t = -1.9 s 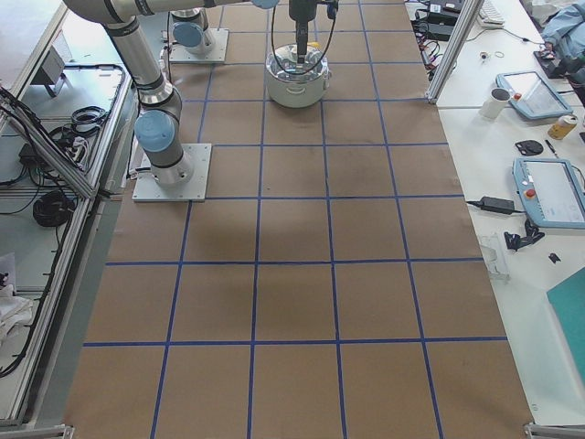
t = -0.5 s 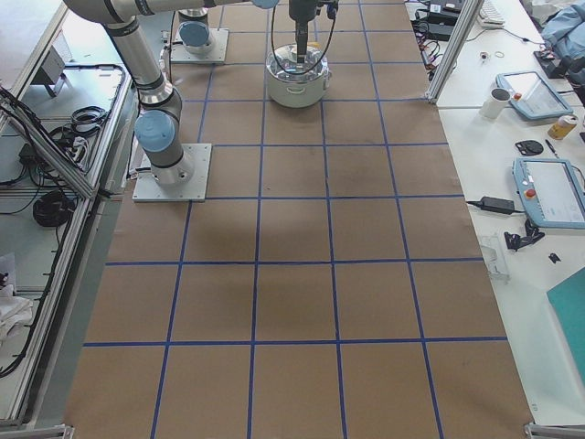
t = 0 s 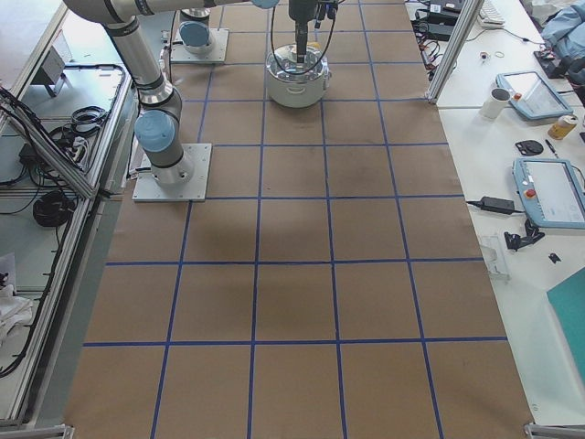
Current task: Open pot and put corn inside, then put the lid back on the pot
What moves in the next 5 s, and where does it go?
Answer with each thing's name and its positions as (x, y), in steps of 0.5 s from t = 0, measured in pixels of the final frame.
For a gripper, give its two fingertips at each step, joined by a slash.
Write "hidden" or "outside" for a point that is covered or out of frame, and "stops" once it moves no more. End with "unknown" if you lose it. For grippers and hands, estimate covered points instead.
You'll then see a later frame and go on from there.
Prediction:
yellow corn cob: (301, 47) (301, 47) (301, 47) (301, 47) (300, 42) (299, 37) hidden hidden hidden (294, 18) (295, 32)
robot's left gripper: (312, 23)/(314, 31) (310, 34)/(313, 42) (305, 42)/(308, 50) (303, 46)/(305, 54) (303, 52)/(304, 55) (301, 34)/(303, 38) (298, 7)/(299, 10) outside outside/(300, 0) (297, 13)/(299, 16) (297, 35)/(298, 39)
robot's right gripper: (301, 44)/(301, 62) (304, 44)/(303, 62) (309, 37)/(306, 53) (308, 40)/(306, 55) (301, 45)/(300, 58) (299, 51)/(298, 60) (297, 53)/(297, 60) (300, 45)/(300, 52) (299, 37)/(300, 45) (298, 46)/(298, 55) (297, 48)/(297, 56)

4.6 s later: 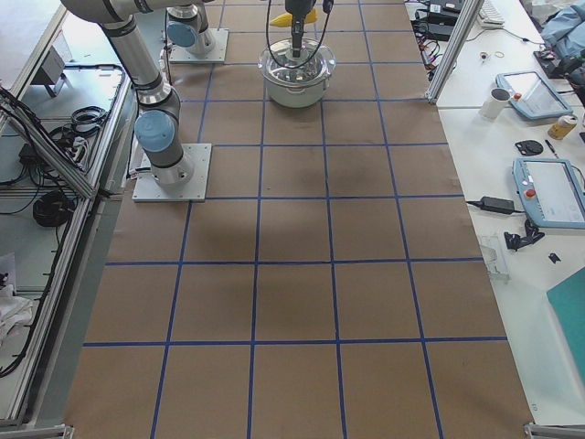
yellow corn cob: (294, 18) (296, 36) (297, 54) (298, 66) (298, 73) stops
robot's left gripper: (298, 19)/(299, 22) (297, 40)/(298, 43) (300, 57)/(301, 61) (301, 63)/(302, 67) (300, 50)/(304, 61) (310, 18)/(314, 30) outside outside stops

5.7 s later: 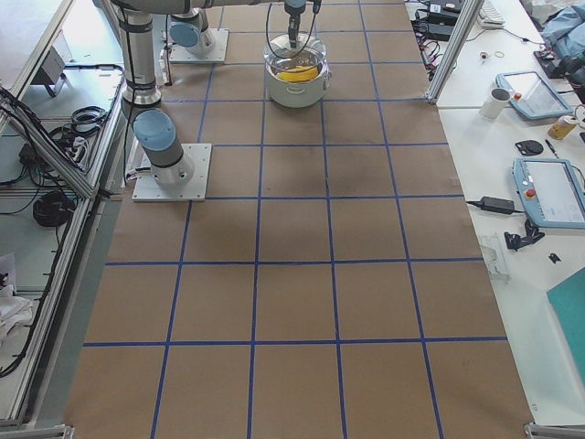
robot's right gripper: (295, 42)/(293, 49) (296, 46)/(295, 53) (297, 49)/(295, 56) (296, 51)/(295, 58) (299, 51)/(297, 59) (298, 53)/(297, 60) (298, 53)/(296, 60) (296, 52)/(295, 59) (297, 50)/(296, 59) (306, 39)/(304, 54) (311, 41)/(308, 59)

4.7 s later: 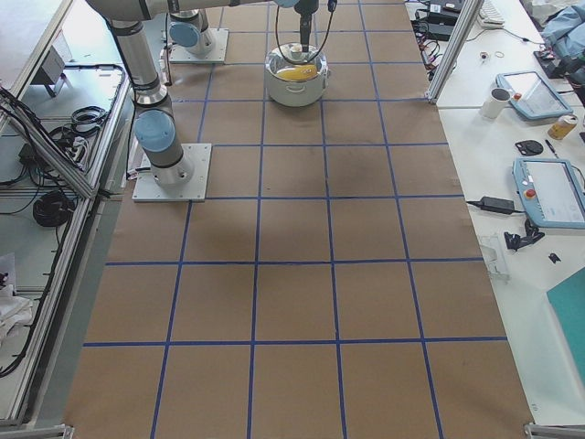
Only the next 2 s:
robot's right gripper: (307, 36)/(306, 52) (312, 47)/(310, 65) stops

